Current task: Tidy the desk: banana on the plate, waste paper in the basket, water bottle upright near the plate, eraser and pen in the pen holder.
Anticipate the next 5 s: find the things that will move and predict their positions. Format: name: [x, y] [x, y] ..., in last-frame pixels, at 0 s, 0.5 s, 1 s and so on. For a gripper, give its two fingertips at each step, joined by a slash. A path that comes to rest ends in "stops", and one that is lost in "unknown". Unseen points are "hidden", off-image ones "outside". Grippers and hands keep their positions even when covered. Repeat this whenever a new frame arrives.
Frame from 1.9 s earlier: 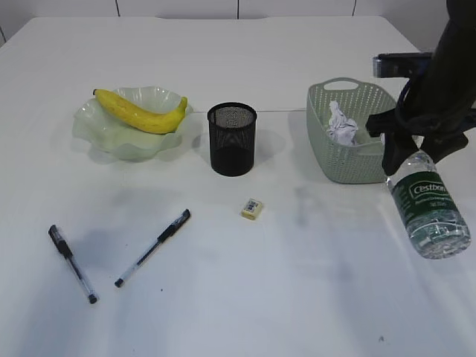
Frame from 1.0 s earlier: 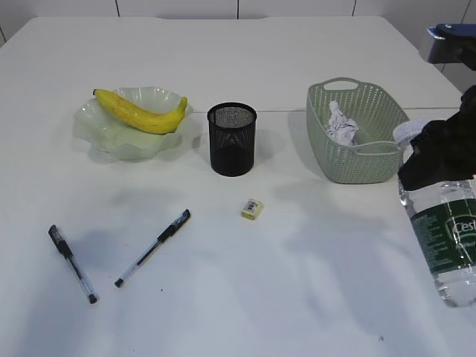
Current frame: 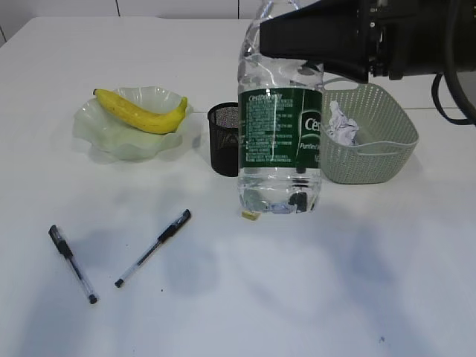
clear water bottle with green label: [280, 100] [278, 92] [276, 84] [276, 83] [276, 82] [276, 81] [276, 80] [272, 81] [247, 91] stops
robot's left gripper: outside outside outside outside outside/[16, 130] [22, 84]/[57, 89] [89, 46]/[114, 52] [133, 68]/[147, 80] [145, 81]/[164, 96] [182, 112]/[203, 137] [197, 104]/[217, 124]
robot's right gripper: [263, 38]/[274, 49] [259, 37]/[266, 32] [258, 25]/[266, 16] [258, 24]/[266, 15] [258, 23]/[266, 14] [258, 22]/[267, 13] [258, 23]/[267, 13] [258, 20]/[267, 11] [223, 36]/[232, 20] [222, 34]/[231, 18] [221, 34]/[228, 18]

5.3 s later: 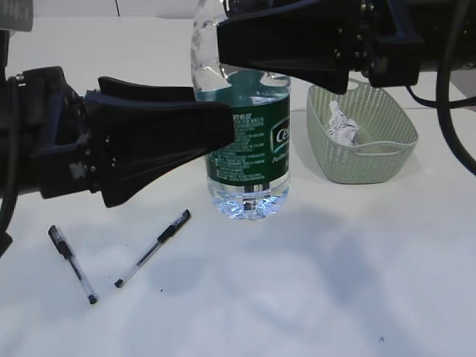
clear water bottle with green label: [242, 91] [213, 102] [189, 107] [188, 105] [188, 115] [141, 83] [109, 71] [91, 59] [91, 61] [121, 95] [139, 125]
robot's left gripper: [206, 108]/[224, 127] [210, 107]/[225, 126] [213, 108]/[223, 123] [214, 111]/[224, 127] [207, 117]/[222, 133] [163, 91]/[179, 102] [124, 74]/[140, 80] [94, 59]/[117, 66] [93, 54]/[116, 62] [130, 107]/[149, 114] [149, 127]/[167, 133]
robot's right gripper: [220, 34]/[228, 18] [169, 42]/[180, 21] [158, 38]/[170, 17] [158, 41]/[172, 18] [165, 51]/[186, 28] [174, 74]/[195, 51] [249, 143]/[273, 115] [354, 165]/[387, 141] [363, 171]/[397, 146] stops

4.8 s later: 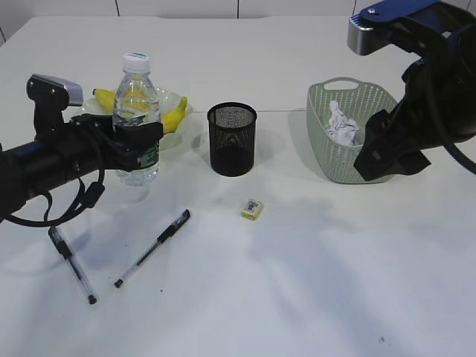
clear water bottle with green label: [137, 122] [143, 131] [150, 141] [152, 145] [154, 146] [149, 149] stops
robot's left gripper: [143, 121]/[162, 128] [156, 134]/[174, 140] [159, 145]/[176, 150] [158, 143]/[176, 148] [159, 144]/[179, 151] [158, 144]/[181, 152] [157, 145]/[181, 154] [140, 118]/[166, 128] [133, 91]/[161, 101] [112, 41]/[144, 52] [13, 39]/[48, 33]
robot's right gripper: [363, 171]/[397, 146] [363, 171]/[397, 146] [358, 179]/[391, 155] stops

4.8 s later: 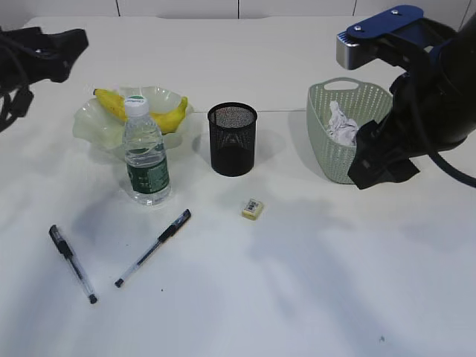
robot's left gripper: [51, 34]/[86, 37] outside/[2, 57] outside outside outside/[3, 220] outside outside outside stops
robot's right gripper: [357, 179]/[390, 154] [360, 183]/[392, 158] [359, 183]/[392, 158] [358, 184]/[392, 159] [343, 167]/[374, 145] [297, 155]/[323, 137] [248, 180]/[268, 162] [245, 195]/[261, 176] [245, 198]/[261, 180] stops

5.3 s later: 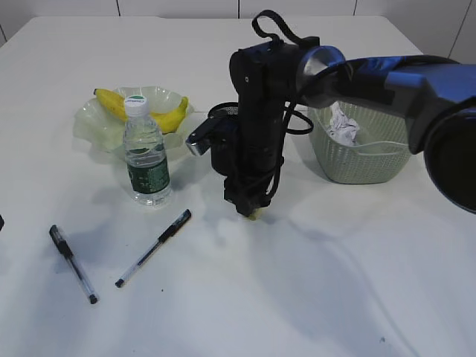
small yellow eraser: [252, 209] hidden hidden hidden hidden hidden hidden hidden hidden [232, 143] [231, 146]
robot's right gripper: [244, 209]/[258, 189] [245, 219]/[258, 199] [247, 216]/[255, 203] [244, 208]/[253, 195] [236, 157]/[247, 145] [229, 123]/[242, 111] [222, 97]/[237, 87] [225, 103]/[239, 95] [217, 106]/[237, 95] [219, 116]/[239, 106] [240, 127]/[262, 117]

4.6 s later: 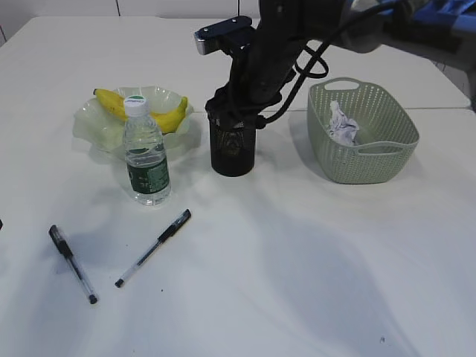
robot's left gripper: outside outside outside outside outside/[15, 205] [19, 187]/[52, 173] [16, 190]/[48, 173] [38, 261]/[70, 238] [61, 284]/[91, 262] [69, 296]/[98, 275] [77, 302]/[105, 281]
robot's right gripper: [226, 125]/[247, 114] [236, 116]/[259, 106] [314, 125]/[339, 118] [451, 139]/outside outside outside outside outside stops

